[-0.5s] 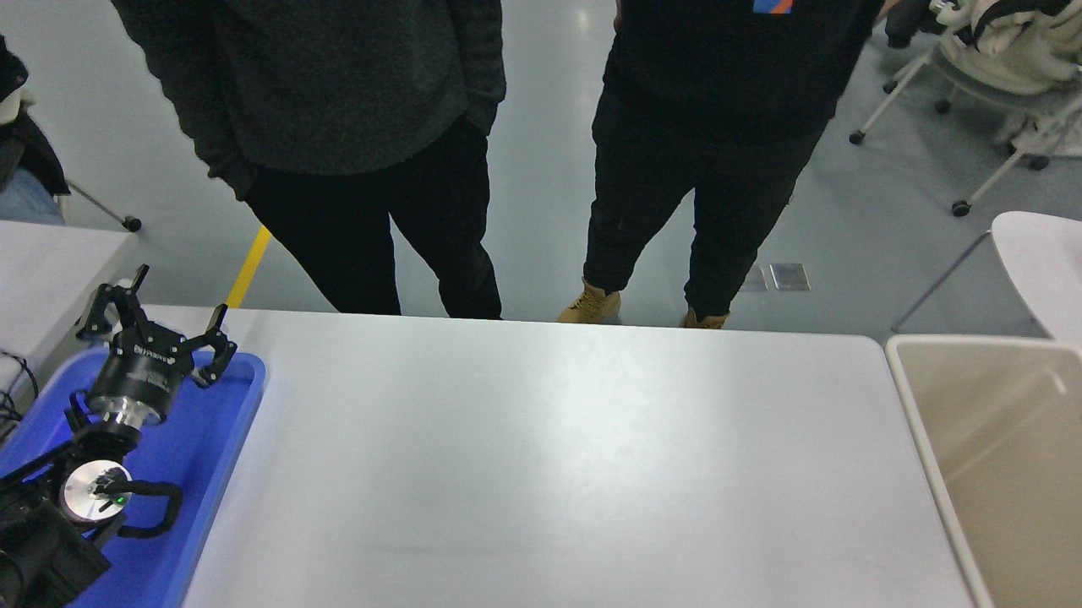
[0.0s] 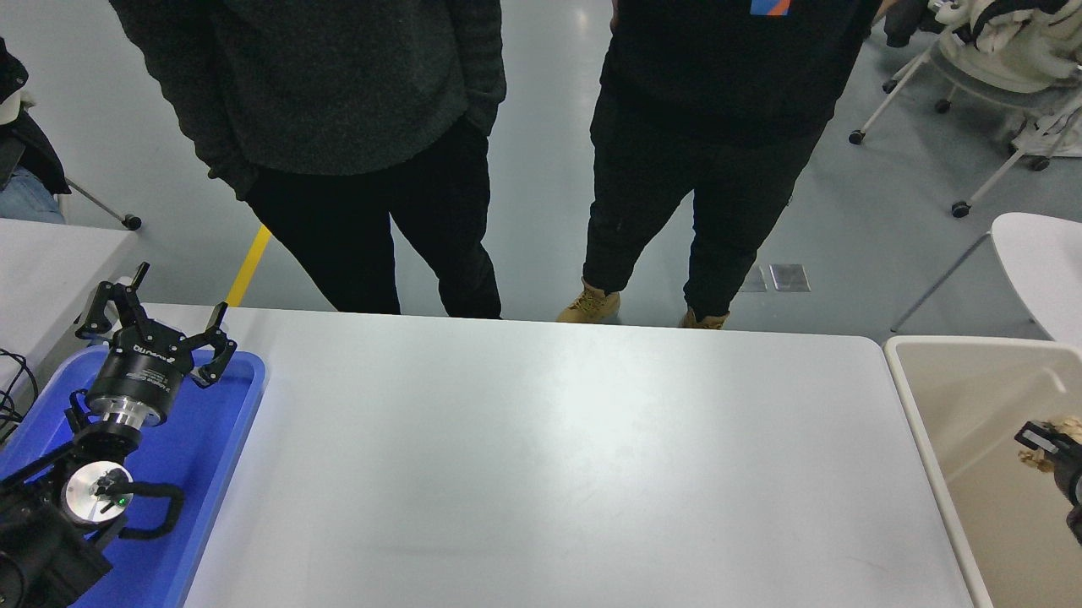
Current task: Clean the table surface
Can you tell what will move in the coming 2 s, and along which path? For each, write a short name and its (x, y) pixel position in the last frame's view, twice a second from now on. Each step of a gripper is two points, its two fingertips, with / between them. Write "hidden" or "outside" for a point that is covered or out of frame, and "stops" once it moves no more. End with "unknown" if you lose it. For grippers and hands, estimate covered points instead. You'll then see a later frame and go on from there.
crumpled brown paper ball: (1052, 444) (1023, 458) hidden hidden hidden
right gripper: (1048, 463)/(1021, 434) (1063, 493)/(1030, 401) (1045, 419)/(1031, 347) (889, 337)/(927, 276) (801, 315)/(860, 264)

